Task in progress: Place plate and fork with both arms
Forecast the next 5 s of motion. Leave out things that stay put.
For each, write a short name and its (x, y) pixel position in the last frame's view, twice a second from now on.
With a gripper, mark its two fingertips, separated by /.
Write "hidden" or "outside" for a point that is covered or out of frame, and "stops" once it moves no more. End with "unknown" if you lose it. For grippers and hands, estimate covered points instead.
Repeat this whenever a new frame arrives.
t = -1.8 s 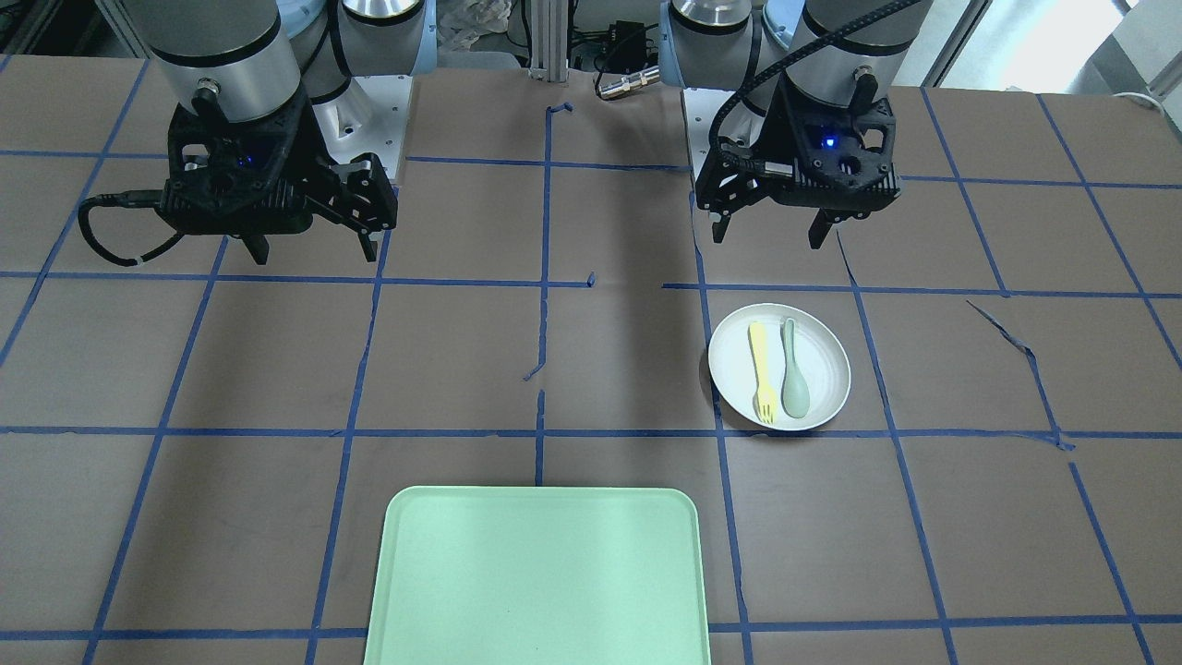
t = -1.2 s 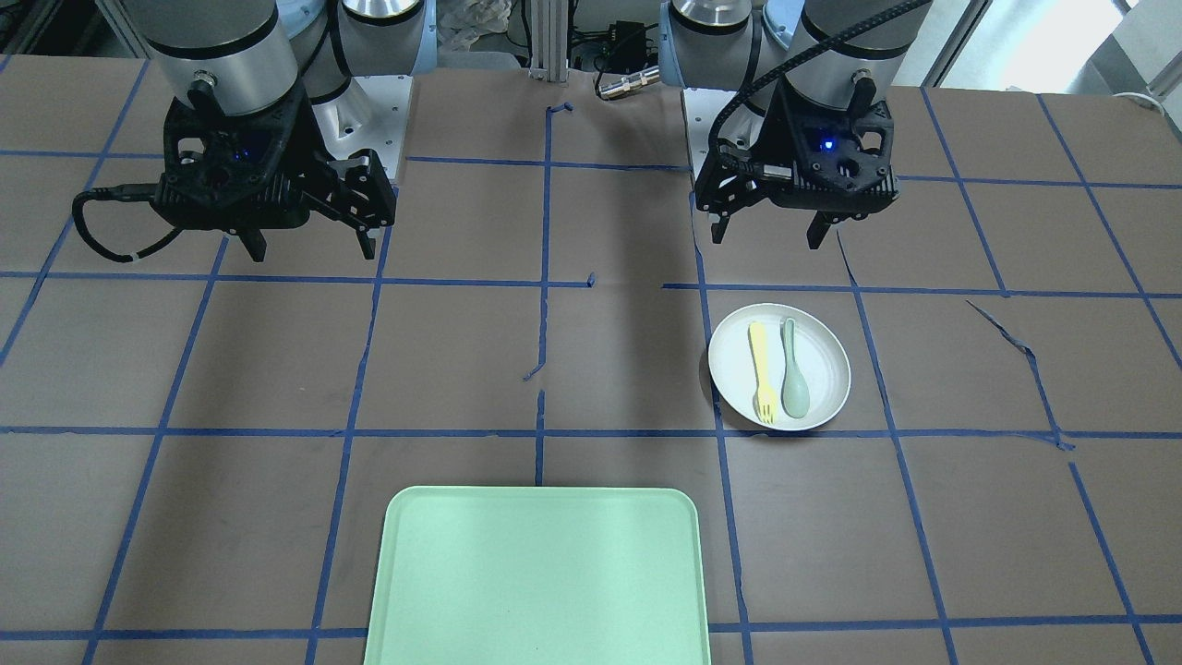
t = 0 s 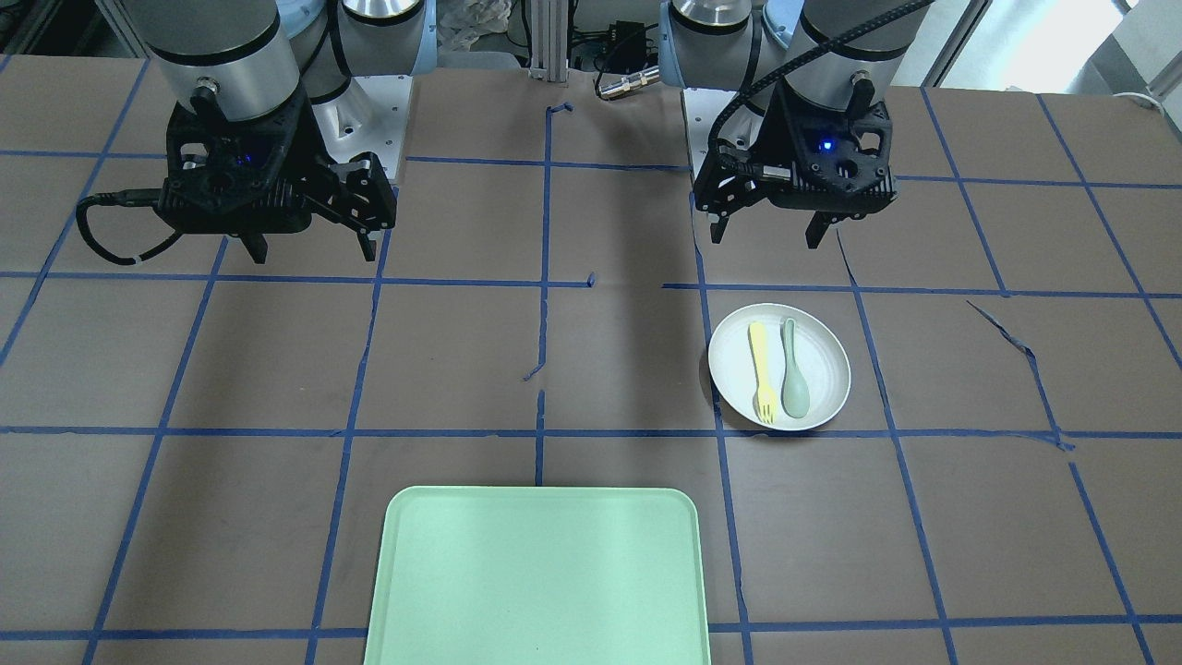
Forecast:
white round plate: (779, 368) (779, 368) (779, 368) (779, 368) (781, 364) (779, 363) (769, 371) (738, 405) (682, 475) (627, 544) (575, 592)
yellow plastic fork: (761, 371) (761, 371) (761, 371) (761, 371) (764, 366) (763, 364) (755, 369) (726, 403) (671, 475) (615, 548) (564, 597)
pale green spoon: (792, 371) (792, 371) (792, 371) (792, 371) (795, 367) (794, 367) (784, 374) (754, 409) (701, 478) (647, 548) (597, 595)
robot's left gripper: (806, 243)/(719, 238) (805, 243)/(718, 239) (815, 290)/(736, 288) (856, 324)/(796, 325) (861, 329)/(816, 332) (836, 344)/(828, 344) (829, 354)/(825, 354) (815, 374)/(813, 374) (772, 440)/(770, 441) (704, 518)/(701, 520) (644, 556)/(641, 557)

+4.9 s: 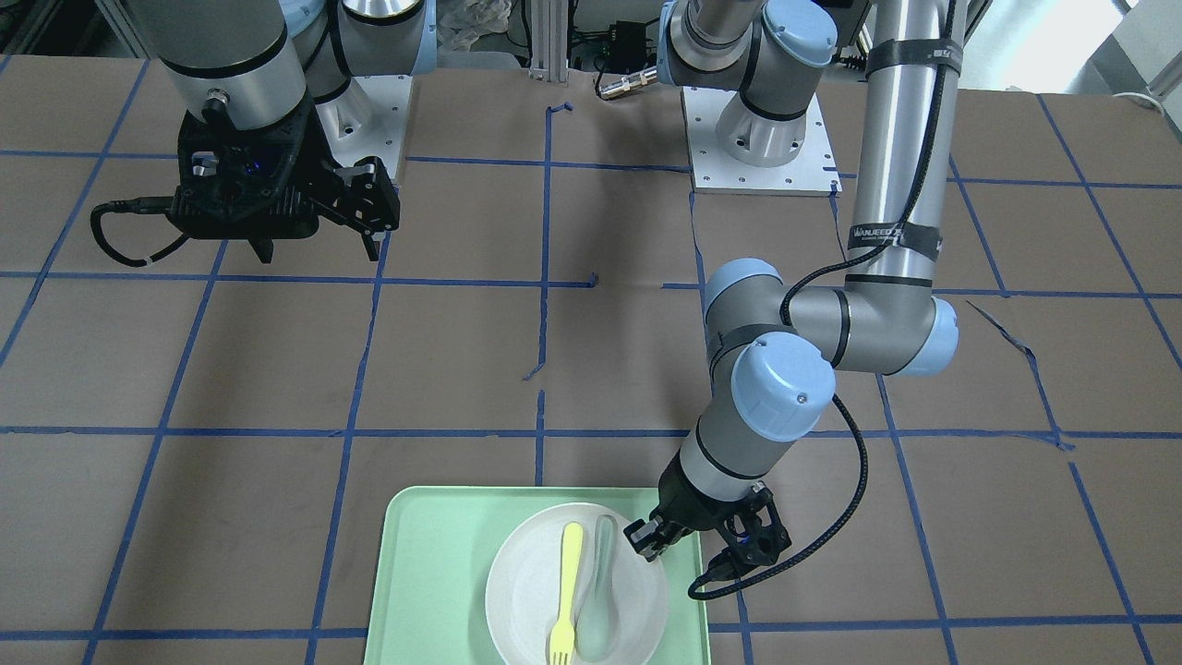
white round plate: (576, 591) (566, 595) (557, 599) stops
yellow plastic fork: (565, 597) (556, 599) (547, 601) stops
pale green spoon: (598, 595) (588, 598) (577, 601) stops
robot's left gripper: (651, 552)/(648, 554) (623, 564)/(621, 566) (651, 551)/(620, 566) (757, 519)/(691, 546) (821, 361)/(740, 379) (813, 257)/(729, 264) (805, 256)/(721, 261) stops
robot's right gripper: (372, 254)/(273, 256) (373, 255)/(274, 257) (372, 256)/(274, 258) (372, 256)/(274, 258) (373, 261)/(274, 263) (373, 263)/(274, 265) (434, 335)/(336, 339) (536, 474)/(445, 478) (566, 555)/(482, 559) (573, 572)/(497, 576) (571, 566)/(505, 571)

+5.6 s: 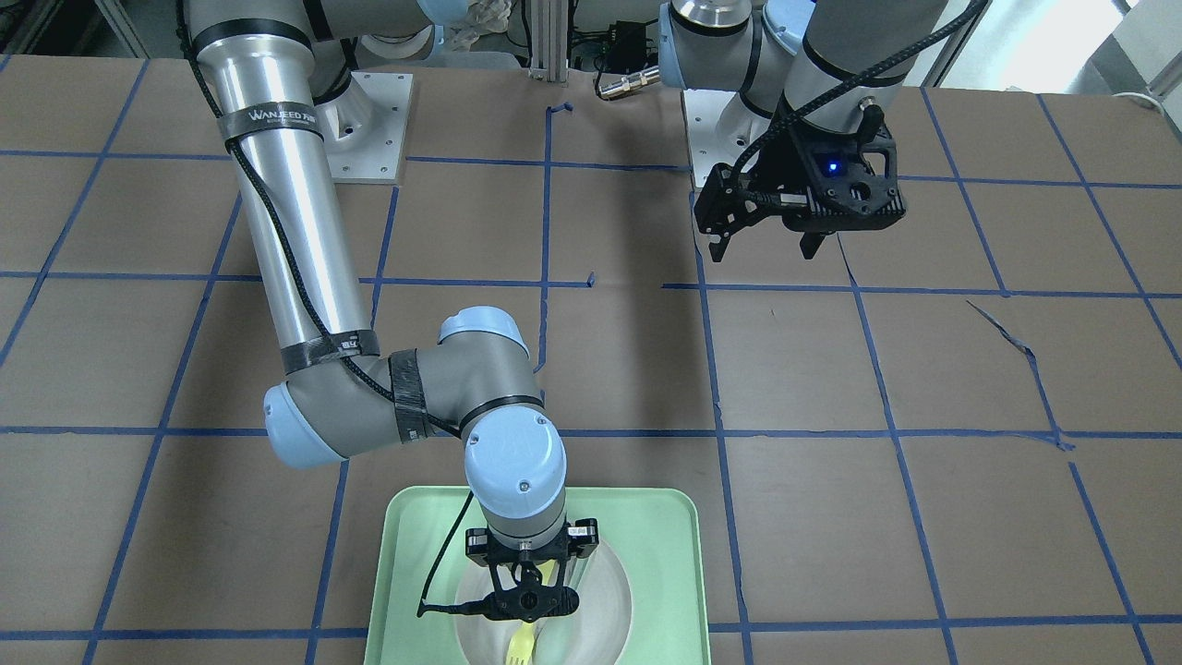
yellow plastic fork: (532, 606) (535, 607) (539, 608) (536, 604) (447, 603) (414, 600) stops
robot's left gripper: (801, 253)/(718, 256) (801, 253)/(718, 256) (801, 253)/(718, 256) (801, 254)/(718, 257) (801, 257)/(718, 260) (796, 260)/(713, 262) (795, 260)/(713, 263) (795, 259)/(713, 261) (795, 256)/(713, 259) (800, 248)/(716, 251) (784, 242)/(699, 242)
robot's right gripper: (564, 561)/(517, 564) (555, 562)/(526, 564) (551, 561)/(529, 563) (545, 555)/(522, 558) (456, 564)/(431, 567) (429, 548)/(405, 550) (437, 544)/(404, 547) (431, 500)/(348, 508) (357, 319)/(258, 321) (351, 231)/(252, 232) (356, 224)/(258, 225)

